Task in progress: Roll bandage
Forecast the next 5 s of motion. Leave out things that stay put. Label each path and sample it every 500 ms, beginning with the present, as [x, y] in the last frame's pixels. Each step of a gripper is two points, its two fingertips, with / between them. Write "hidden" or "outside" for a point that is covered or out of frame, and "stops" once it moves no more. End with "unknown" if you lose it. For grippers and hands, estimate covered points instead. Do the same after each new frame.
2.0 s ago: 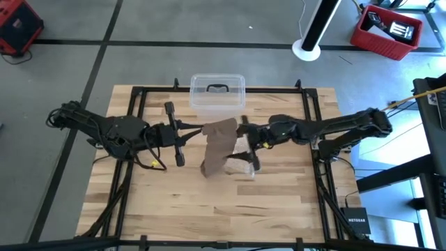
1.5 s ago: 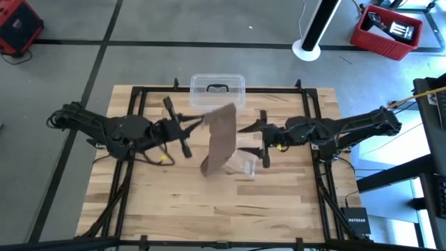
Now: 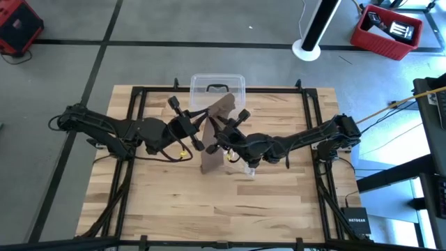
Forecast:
brown elastic bandage: [217, 132] [218, 132] [218, 136] [220, 148] stops
robot's left gripper: [209, 109]/[209, 110] [209, 109]/[209, 110] [212, 120]/[212, 121] [211, 134]/[211, 134] [210, 132]/[210, 133] [210, 134]/[210, 135] [210, 135]/[210, 136] [210, 135]/[210, 136] [211, 139]/[211, 140] [211, 139]/[211, 140] [210, 134]/[211, 135]
robot's right gripper: [209, 115]/[211, 112] [208, 133]/[208, 133] [223, 162]/[223, 160] [247, 143]/[248, 134] [239, 146]/[239, 136] [238, 146]/[237, 132] [238, 152]/[236, 137] [237, 150]/[235, 135] [234, 149]/[232, 133] [222, 156]/[218, 140] [217, 156]/[216, 153]

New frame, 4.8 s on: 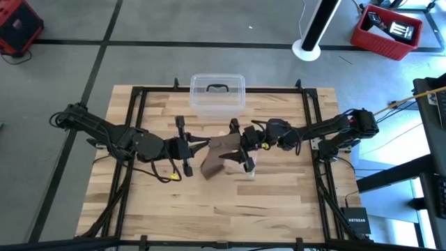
brown elastic bandage: [220, 153] [222, 146] [224, 139] [220, 164] [220, 172] [221, 171] [219, 173] [218, 174] [218, 176] stops
robot's left gripper: [211, 139]/[211, 140] [207, 124]/[207, 125] [204, 111]/[205, 111] [203, 112]/[203, 113] [203, 112]/[204, 113] [185, 124]/[186, 124] [183, 135]/[185, 140] [194, 155]/[196, 160] [192, 157]/[193, 162] [198, 161]/[199, 166] [199, 158]/[199, 164]
robot's right gripper: [219, 157]/[215, 145] [218, 157]/[217, 155] [223, 162]/[222, 162] [226, 163]/[226, 163] [219, 169]/[219, 169] [213, 155]/[213, 155] [206, 155]/[206, 154] [205, 156]/[205, 156] [203, 163]/[203, 163] [209, 180]/[209, 180] [209, 180]/[209, 180]

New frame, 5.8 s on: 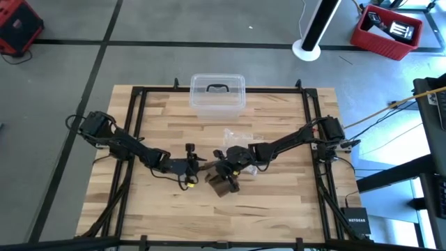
brown elastic bandage: [220, 178] [220, 174] [220, 169] stops
robot's left gripper: [207, 161]/[206, 166] [211, 165]/[211, 165] [203, 155]/[203, 155] [200, 143]/[200, 143] [203, 146]/[203, 146] [206, 151]/[206, 151] [208, 145]/[208, 145] [210, 143]/[210, 143] [210, 144]/[210, 144] stops
robot's right gripper: [209, 181]/[209, 181] [208, 176]/[208, 176] [215, 174]/[214, 166] [246, 173]/[242, 161] [241, 163]/[240, 152] [241, 155]/[242, 145] [236, 161]/[236, 151] [225, 163]/[224, 152] [226, 174]/[224, 164] [222, 176]/[219, 166] [218, 176]/[214, 166]

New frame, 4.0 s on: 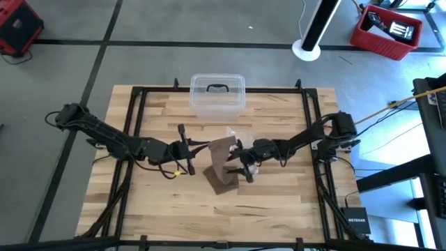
brown elastic bandage: [222, 165] [222, 165] [221, 166] [220, 162] [220, 166] [220, 166] [218, 169] [219, 167] [217, 159] [215, 150] [214, 145]
robot's left gripper: [210, 144]/[210, 144] [209, 149]/[209, 149] [208, 147]/[208, 147] [204, 142]/[204, 142] [205, 147]/[205, 147] [205, 146]/[205, 146] [206, 146]/[206, 146] [206, 146]/[206, 146] [204, 142]/[204, 142] [189, 115]/[189, 115] [190, 113]/[190, 113]
robot's right gripper: [226, 173]/[224, 163] [223, 175]/[220, 166] [217, 176]/[214, 166] [228, 157]/[227, 145] [227, 164]/[223, 153] [222, 164]/[218, 153] [230, 185]/[224, 175] [224, 185]/[219, 175] [219, 179]/[219, 178] [228, 168]/[228, 167] [225, 169]/[224, 162]

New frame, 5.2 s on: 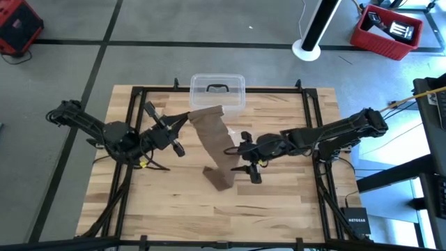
brown elastic bandage: [215, 145] [217, 146] [215, 152] [215, 154] [216, 157] [216, 155] [217, 154] [224, 154] [234, 159] [232, 144] [230, 141]
robot's left gripper: [190, 114]/[190, 114] [192, 114]/[192, 114] [196, 119]/[196, 120] [203, 135]/[203, 135] [199, 129]/[199, 129] [198, 127]/[198, 127] [198, 123]/[198, 123] [202, 124]/[202, 124] [208, 136]/[208, 136] [219, 160]/[219, 160] [223, 175]/[223, 175]
robot's right gripper: [231, 170]/[229, 158] [244, 172]/[240, 160] [244, 170]/[242, 160] [239, 158]/[238, 142] [235, 157]/[234, 143] [227, 166]/[224, 154] [219, 174]/[216, 167] [229, 180]/[229, 180] [240, 187]/[240, 187] [244, 116]/[244, 115] [222, 90]/[223, 89]

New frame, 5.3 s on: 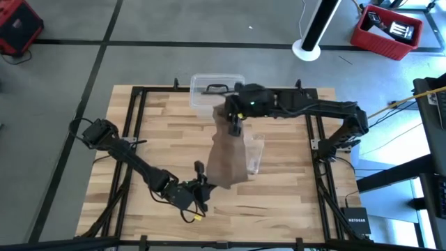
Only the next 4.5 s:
brown elastic bandage: [227, 151] [232, 160] [230, 168] [228, 176] [224, 181] stops
robot's left gripper: [221, 181]/[221, 181] [222, 190]/[222, 190] [223, 193]/[223, 193] [221, 165]/[221, 165] [223, 149]/[223, 149] [221, 160]/[221, 160] [223, 158]/[223, 158] [223, 157]/[223, 157] [225, 155]/[225, 155] [225, 154]/[225, 158]
robot's right gripper: [218, 115]/[219, 108] [230, 135]/[231, 122] [245, 144]/[246, 133] [260, 153]/[258, 138] [255, 161]/[253, 147] [259, 155]/[256, 140] [254, 166]/[250, 150] [253, 163]/[249, 147] [248, 161]/[246, 149] [246, 159]/[245, 154]

